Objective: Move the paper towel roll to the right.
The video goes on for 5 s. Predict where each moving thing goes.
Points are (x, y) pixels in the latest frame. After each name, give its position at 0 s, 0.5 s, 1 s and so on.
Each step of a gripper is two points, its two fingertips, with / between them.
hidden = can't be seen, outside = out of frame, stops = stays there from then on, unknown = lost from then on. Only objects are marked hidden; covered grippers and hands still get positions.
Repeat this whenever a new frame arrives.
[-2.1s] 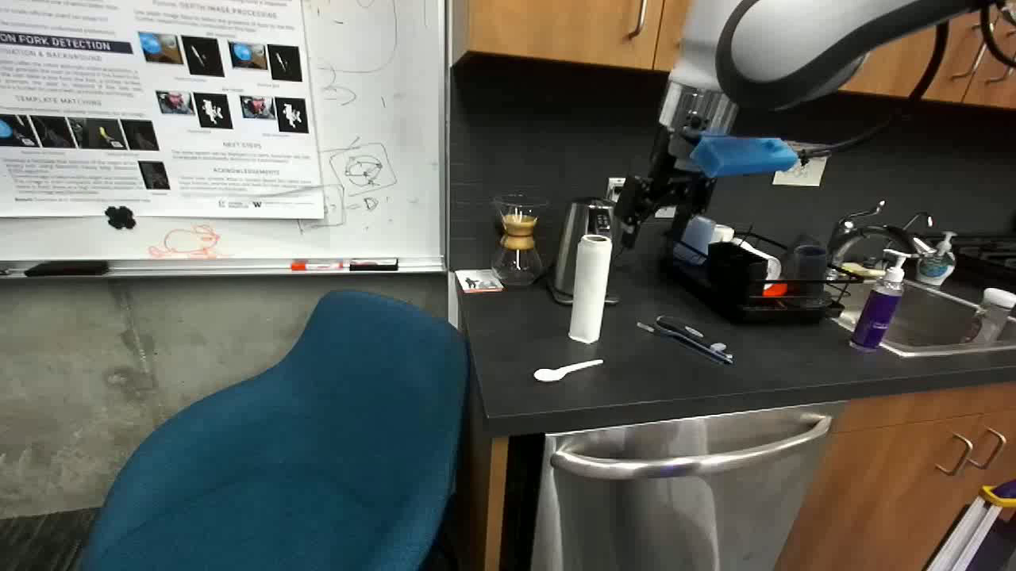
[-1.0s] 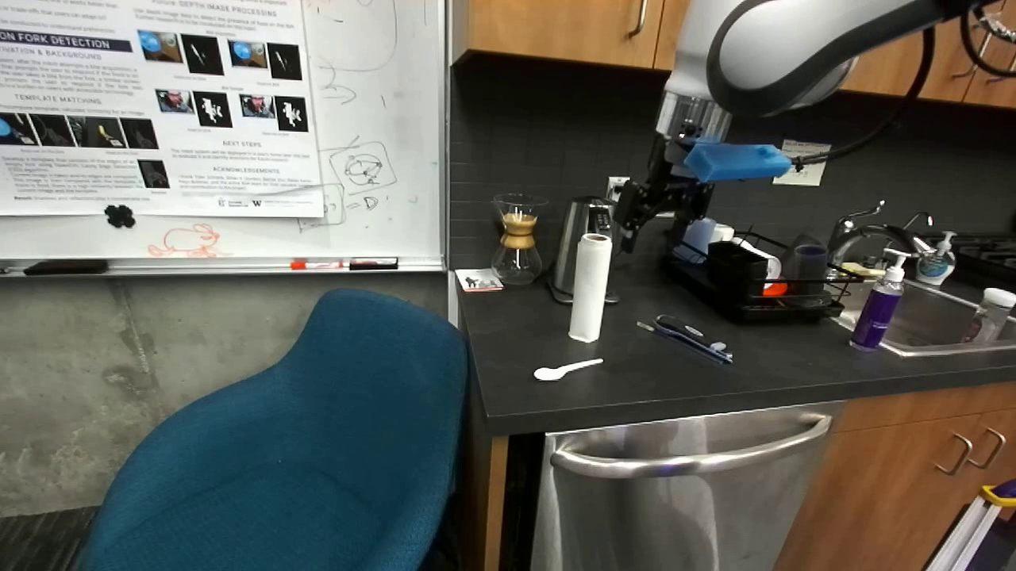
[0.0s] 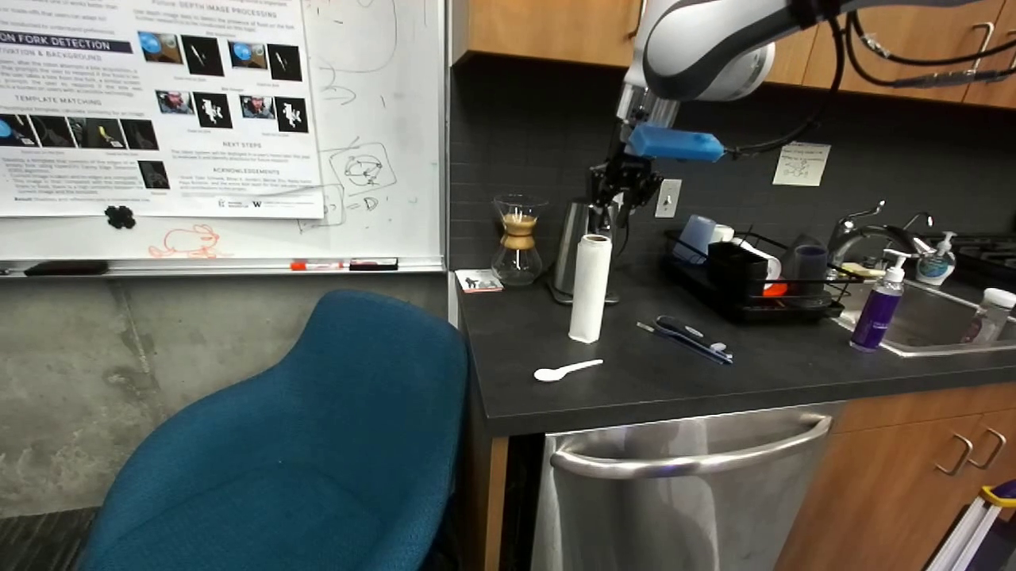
white paper towel roll: (589, 289) (589, 289) (589, 289) (589, 289) (589, 289) (589, 288) (586, 280) (583, 273) (593, 269) (629, 269) (670, 272)
gripper: (618, 227)/(597, 226) (594, 227)/(593, 227) (594, 233)/(594, 233) (594, 239)/(593, 239) (595, 250)/(594, 250) (599, 251)/(588, 251) (595, 241)/(583, 242) (595, 231)/(583, 232) (605, 229)/(593, 229) (644, 225)/(632, 225) (689, 229)/(675, 229)

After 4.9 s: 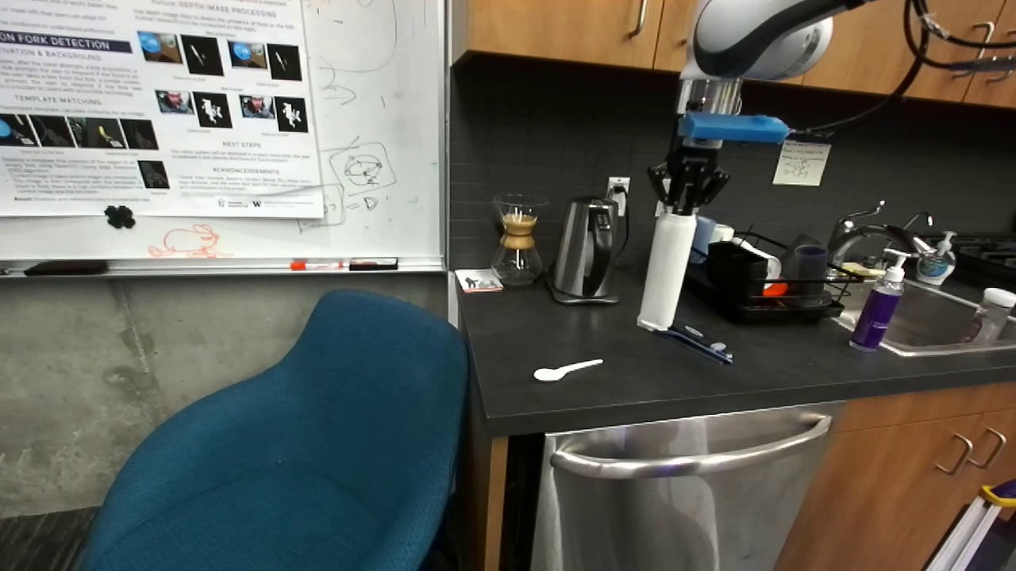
white paper towel roll: (665, 271) (700, 275) (723, 277) (745, 278) (781, 280) (819, 289) (842, 296) (848, 294) (837, 285) (843, 290) (845, 295)
gripper: (683, 228)/(670, 228) (721, 233)/(707, 232) (743, 236)/(729, 234) (768, 234)/(753, 232) (806, 238)/(791, 236) (841, 248)/(825, 247) (864, 257)/(848, 256) (871, 255)/(856, 254) (859, 248)/(844, 246) (862, 252)/(847, 251) (863, 255)/(848, 254)

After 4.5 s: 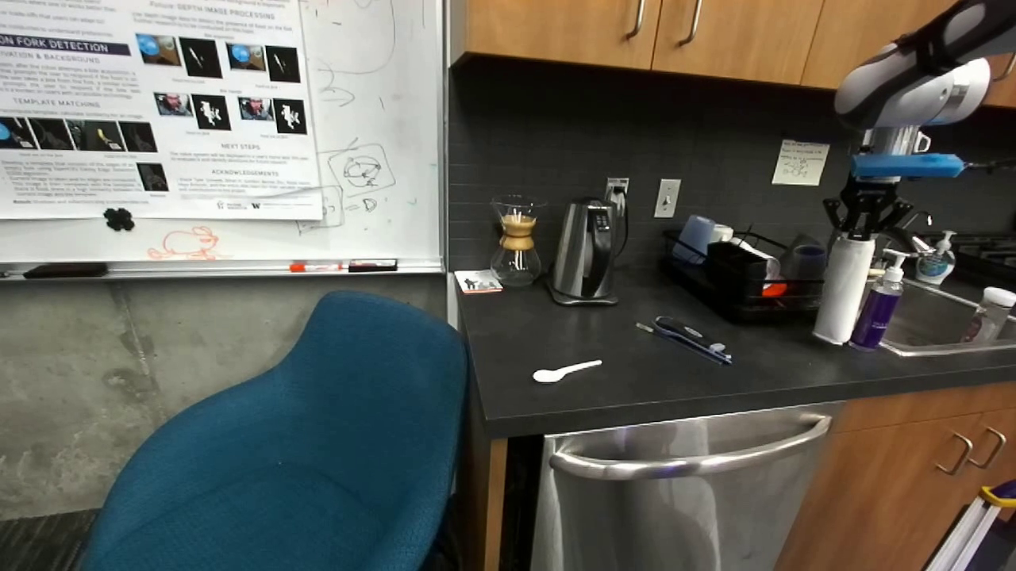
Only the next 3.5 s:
gripper: (863, 252)/(848, 251) (862, 255)/(849, 254) (854, 252)/(854, 252) (855, 236)/(855, 236) (835, 218)/(833, 218) (812, 212)/(786, 210) (787, 205)/(742, 199) (758, 211)/(714, 206)

